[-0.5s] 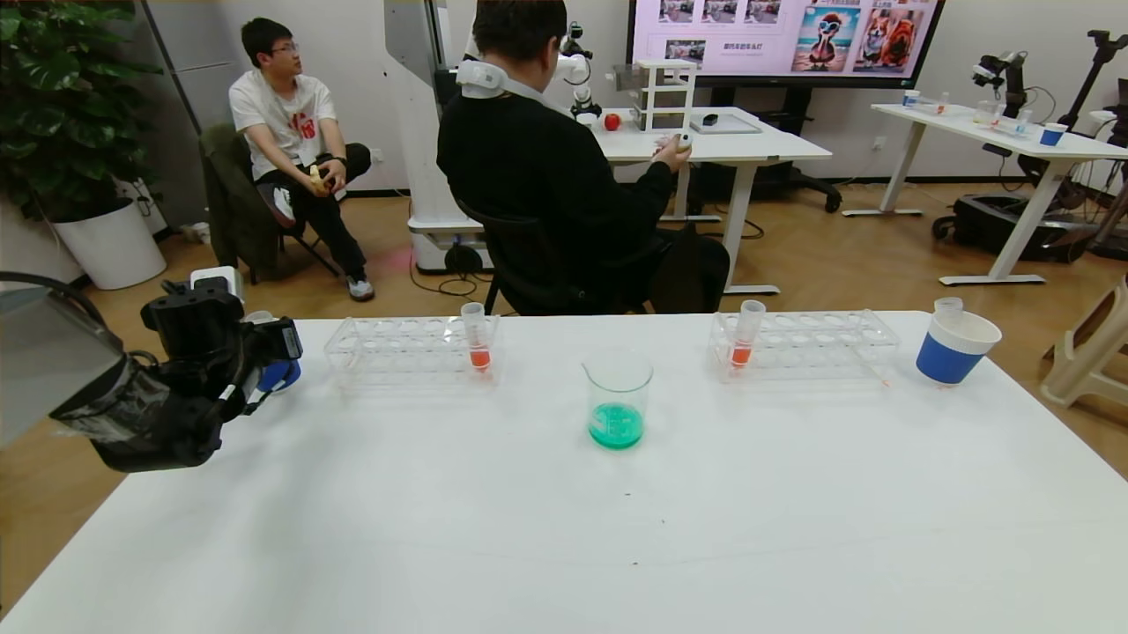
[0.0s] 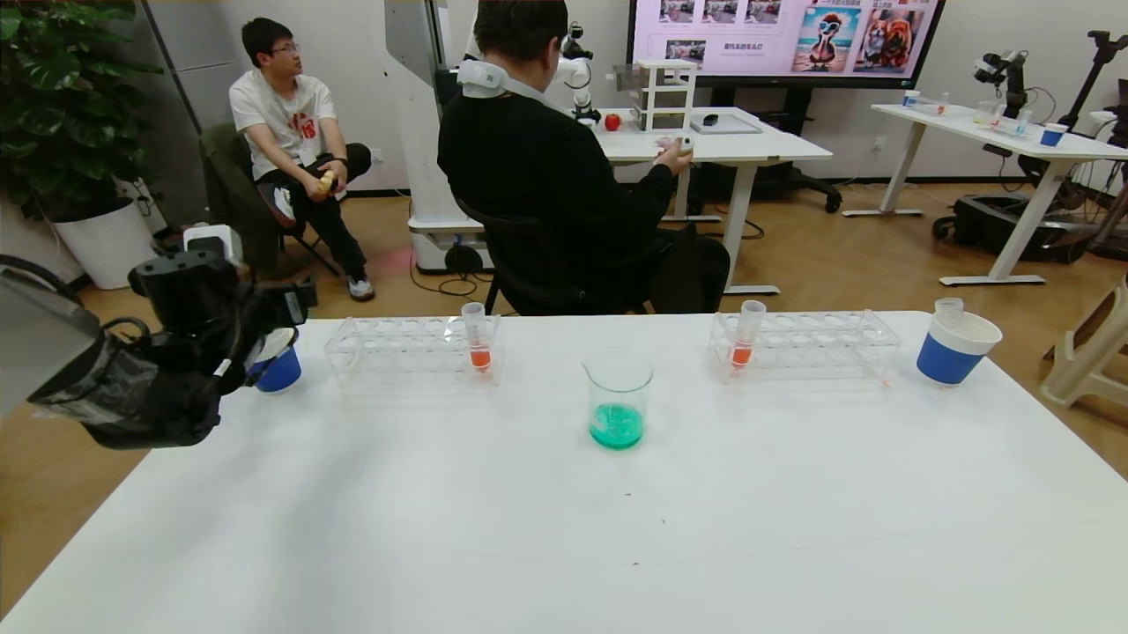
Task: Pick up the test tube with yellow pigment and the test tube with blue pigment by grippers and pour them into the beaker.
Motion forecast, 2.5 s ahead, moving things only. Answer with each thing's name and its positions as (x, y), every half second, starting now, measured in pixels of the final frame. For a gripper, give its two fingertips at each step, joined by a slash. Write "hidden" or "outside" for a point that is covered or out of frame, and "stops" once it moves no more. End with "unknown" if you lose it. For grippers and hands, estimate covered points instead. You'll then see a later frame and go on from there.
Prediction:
left gripper: (247, 287)/(312, 287) (313, 242)/(391, 239) (163, 213)/(282, 211) outside outside outside

